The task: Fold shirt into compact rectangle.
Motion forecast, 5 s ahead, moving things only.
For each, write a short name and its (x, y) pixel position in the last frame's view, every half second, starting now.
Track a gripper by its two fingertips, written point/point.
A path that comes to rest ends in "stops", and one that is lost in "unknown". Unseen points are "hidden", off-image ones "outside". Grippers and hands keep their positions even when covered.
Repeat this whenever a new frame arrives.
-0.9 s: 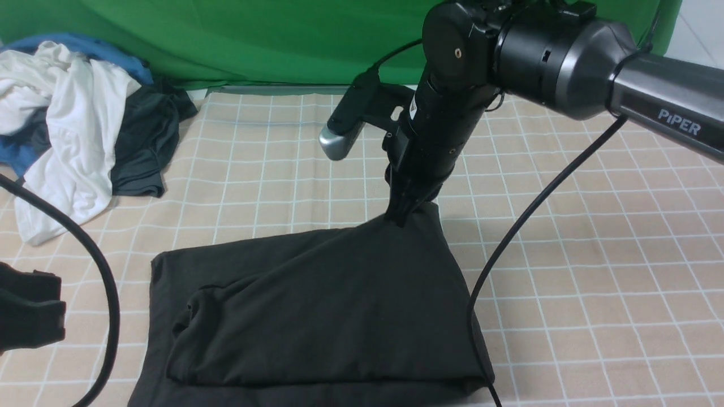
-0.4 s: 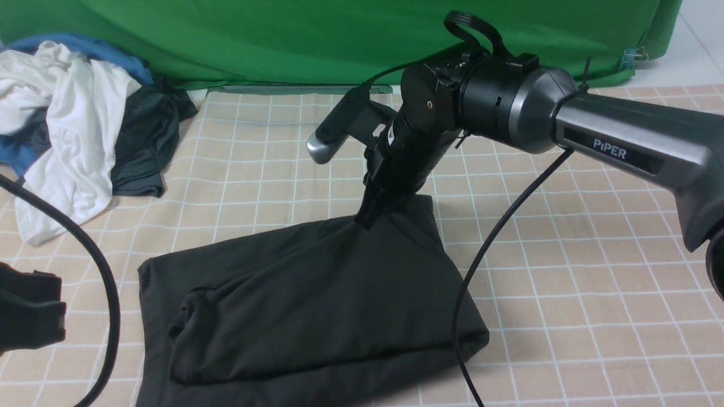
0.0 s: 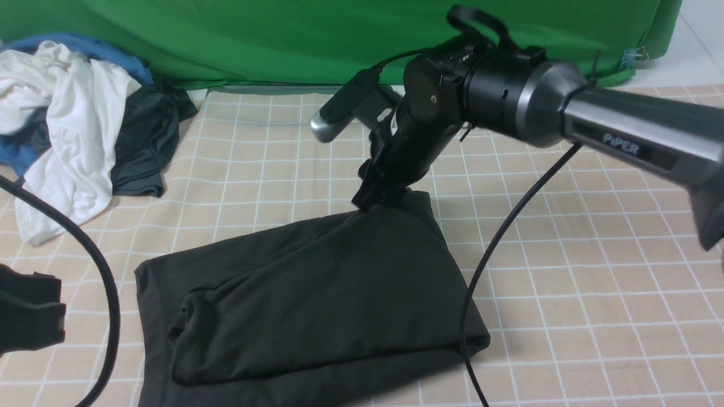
dark gray shirt: (312, 309) (312, 308) (312, 310) (345, 292) (377, 273) (397, 262) stops
robot's left gripper: (44, 293)/(46, 293) (45, 296)/(48, 296) (45, 296)/(48, 296) (44, 301)/(46, 302) (42, 299)/(45, 299) (45, 288)/(47, 288) (57, 255)/(60, 256) (17, 241)/(20, 241) outside (6, 294)/(8, 295) (36, 343)/(38, 343)
robot's right gripper: (374, 194)/(393, 174) (409, 198)/(451, 187) (404, 223)/(416, 219) (500, 180)/(510, 178) (578, 125)/(583, 123) outside outside outside outside outside outside

